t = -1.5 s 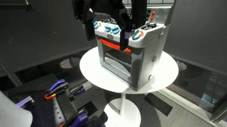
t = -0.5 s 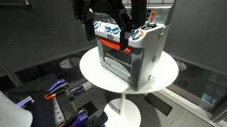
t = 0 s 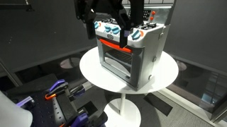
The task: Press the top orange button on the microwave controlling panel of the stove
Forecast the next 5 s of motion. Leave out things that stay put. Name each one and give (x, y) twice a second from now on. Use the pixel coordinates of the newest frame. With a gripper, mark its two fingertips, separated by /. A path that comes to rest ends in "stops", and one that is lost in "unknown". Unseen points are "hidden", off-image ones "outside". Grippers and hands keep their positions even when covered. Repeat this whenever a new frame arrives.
black two-finger gripper: (92, 38)/(123, 47) (106, 34)/(135, 40) (119, 29)/(147, 33) (132, 24)/(159, 26) (140, 23)/(165, 23) (145, 19)/(169, 18) (147, 16)/(172, 14) (148, 17)/(171, 16) (147, 17)/(169, 16) (147, 18)/(168, 17) (146, 18)/(168, 17)

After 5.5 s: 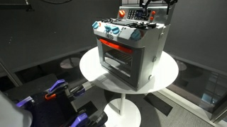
black two-finger gripper: (146, 16)/(167, 14) (148, 14)/(170, 13) (149, 13)/(171, 12) (150, 13)/(171, 12) (151, 14)/(172, 12) (152, 14)/(172, 12) (152, 14)/(173, 11) (153, 14)/(173, 12) (153, 14)/(173, 12) (153, 13)/(173, 10) (152, 10)/(173, 7)

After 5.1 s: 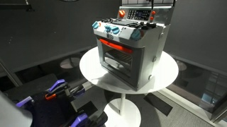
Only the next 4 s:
black two-finger gripper: (152, 9)/(173, 6) (146, 10)/(167, 9) (140, 12)/(160, 12) (135, 12)/(156, 14) (131, 10)/(151, 12) (129, 7)/(147, 8) (126, 5)/(145, 6) stops

